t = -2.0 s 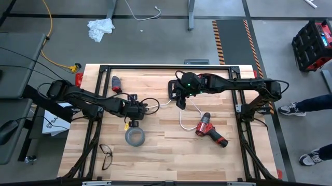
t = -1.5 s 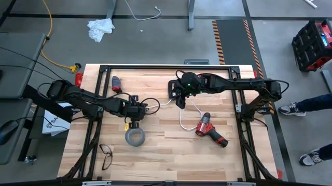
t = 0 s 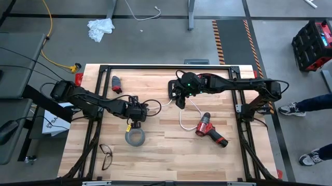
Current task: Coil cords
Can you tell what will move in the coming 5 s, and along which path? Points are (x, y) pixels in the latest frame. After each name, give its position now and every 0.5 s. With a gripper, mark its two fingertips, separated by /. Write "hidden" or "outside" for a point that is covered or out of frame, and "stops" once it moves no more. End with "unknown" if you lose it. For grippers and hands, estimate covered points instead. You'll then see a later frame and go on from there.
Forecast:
black cord spool: hidden hidden hidden hidden hidden hidden hidden hidden (136, 96) (136, 78) (141, 66)
white cord: (184, 110) (184, 110) (184, 110) (184, 110) (184, 110) (184, 110) (184, 110) (184, 110) (181, 108) (173, 101) (162, 102)
robot's left gripper: (140, 108)/(141, 114) (140, 107)/(141, 113) (139, 106)/(141, 112) (139, 107)/(141, 113) (139, 107)/(141, 113) (140, 109)/(141, 113) (141, 111)/(141, 111) (142, 109)/(142, 109) (137, 100)/(137, 100) (133, 83)/(133, 83) (139, 71)/(139, 71)
robot's right gripper: (170, 98)/(172, 92) (170, 98)/(172, 92) (170, 98)/(172, 92) (170, 98)/(172, 92) (170, 98)/(172, 92) (170, 98)/(172, 92) (170, 97)/(171, 92) (171, 96)/(172, 90) (183, 99)/(184, 93) (168, 88)/(170, 83) (167, 90)/(168, 85)

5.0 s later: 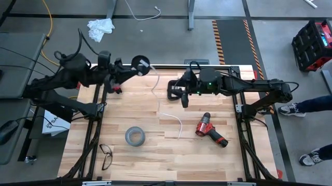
black cord spool: (141, 66) (146, 61) (140, 64) (136, 61) (142, 61) (143, 60) (149, 59) (167, 60) (168, 70) (168, 73) (168, 88)
white cord: (162, 102) (167, 99) (163, 99) (162, 98) (164, 97) (165, 97) (165, 97) (164, 100) (167, 96) (165, 97) (163, 99)
robot's left gripper: (139, 71)/(139, 71) (144, 68)/(144, 68) (138, 71)/(137, 71) (134, 69)/(134, 69) (139, 69)/(139, 69) (140, 68)/(140, 68) (148, 66)/(148, 66) (163, 66)/(163, 66) (164, 75)/(164, 75) (164, 78)/(164, 78) (162, 93)/(162, 93)
robot's right gripper: (167, 90)/(168, 85) (169, 90)/(169, 84) (164, 84)/(165, 79) (163, 81)/(163, 75) (160, 82)/(160, 77) (160, 81)/(160, 78) (160, 85)/(160, 85) (156, 91)/(156, 91) (156, 82)/(156, 82) (152, 79)/(152, 79) (153, 69)/(153, 69)

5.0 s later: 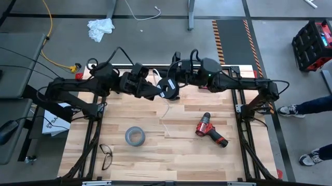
black cord spool: (168, 88) (157, 80) (146, 71) (137, 66) (138, 74) (139, 82) (138, 87) (137, 86) (137, 84) (145, 79) (152, 75)
white cord: (163, 99) (157, 91) (150, 84) (146, 79) (147, 87) (149, 96) (150, 100) (150, 99) (150, 98) (149, 95) (149, 93)
robot's left gripper: (162, 93)/(162, 93) (149, 88)/(149, 88) (140, 70)/(140, 70) (135, 76)/(135, 76) (136, 95)/(136, 95) (137, 93)/(137, 93) (133, 91)/(133, 91) (134, 89)/(134, 89) (133, 88)/(133, 88) (137, 80)/(137, 80) (150, 70)/(150, 70)
robot's right gripper: (153, 69)/(153, 69) (156, 64)/(156, 64) (156, 66)/(156, 66) (155, 69)/(155, 69) (156, 81)/(156, 76) (152, 93)/(151, 87) (152, 96)/(151, 90) (150, 103)/(149, 97) (151, 100)/(150, 96) (150, 102)/(150, 102) (145, 97)/(145, 97)

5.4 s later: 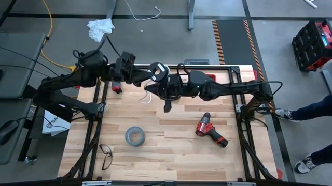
black cord spool: (158, 72) (151, 68) (145, 61) (156, 52) (160, 63) (158, 60) (144, 61) (142, 54) (140, 51) (132, 52) (129, 53)
white cord: (148, 91) (151, 88) (153, 85) (152, 87) (150, 90) (150, 88) (150, 83) (147, 88) (145, 89) (142, 87) (142, 83)
robot's left gripper: (153, 76)/(153, 76) (148, 69)/(148, 69) (142, 66)/(142, 66) (153, 55)/(153, 55) (156, 66)/(156, 66) (154, 63)/(154, 63) (141, 66)/(141, 66) (138, 53)/(138, 53) (138, 53)/(138, 53) (131, 59)/(131, 59) (127, 59)/(127, 59)
robot's right gripper: (144, 88)/(144, 88) (145, 95)/(145, 95) (149, 93)/(149, 93) (148, 93)/(148, 93) (148, 84)/(148, 84) (145, 86)/(145, 86) (145, 87)/(145, 87) (143, 94)/(143, 94) (143, 95)/(143, 94) (144, 86)/(145, 82) (145, 75)/(146, 71)

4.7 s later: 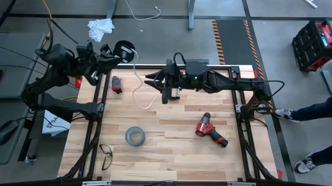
black cord spool: (125, 52) (133, 54) (135, 55) (136, 55) (137, 55) (137, 54) (135, 53) (137, 52) (139, 50) (141, 54) (145, 66)
robot's left gripper: (123, 59)/(123, 59) (131, 61)/(131, 61) (134, 61)/(134, 61) (134, 61)/(134, 61) (135, 61)/(135, 61) (133, 61)/(133, 61) (134, 60)/(134, 60) (134, 61)/(134, 61) (135, 61)/(135, 61) (146, 60)/(146, 60) (147, 71)/(147, 71)
robot's right gripper: (145, 82)/(146, 78) (144, 72)/(145, 68) (144, 75)/(145, 70) (144, 74)/(144, 71) (142, 76)/(142, 73) (145, 72)/(145, 69) (144, 73)/(145, 70) (144, 74)/(145, 71) (145, 73)/(145, 73) (140, 83)/(140, 83) (140, 79)/(140, 79)

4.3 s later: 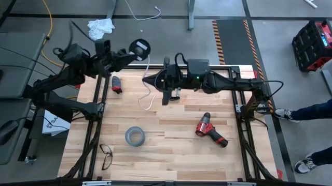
black cord spool: (140, 50) (143, 61) (147, 73) (148, 84) (140, 89) (135, 96) (146, 106) (151, 106) (145, 96) (140, 78) (135, 68)
white cord: (146, 86) (145, 87) (144, 87) (143, 88) (138, 92) (135, 93) (140, 90) (148, 96) (157, 97) (152, 92) (149, 91)
robot's left gripper: (138, 56)/(138, 56) (147, 66)/(147, 66) (146, 76)/(146, 76) (145, 88)/(145, 88) (132, 89)/(132, 89) (130, 100)/(130, 100) (141, 110)/(141, 110) (149, 109)/(149, 109) (142, 105)/(142, 105) (138, 84)/(138, 84) (133, 75)/(133, 75)
robot's right gripper: (143, 80)/(143, 80) (140, 81)/(140, 81) (141, 77)/(141, 77) (142, 68)/(142, 68) (142, 67)/(142, 67) (143, 75)/(143, 75) (148, 89)/(148, 86) (149, 90)/(149, 89) (156, 79)/(157, 76) (159, 88)/(160, 84) (151, 82)/(152, 78)

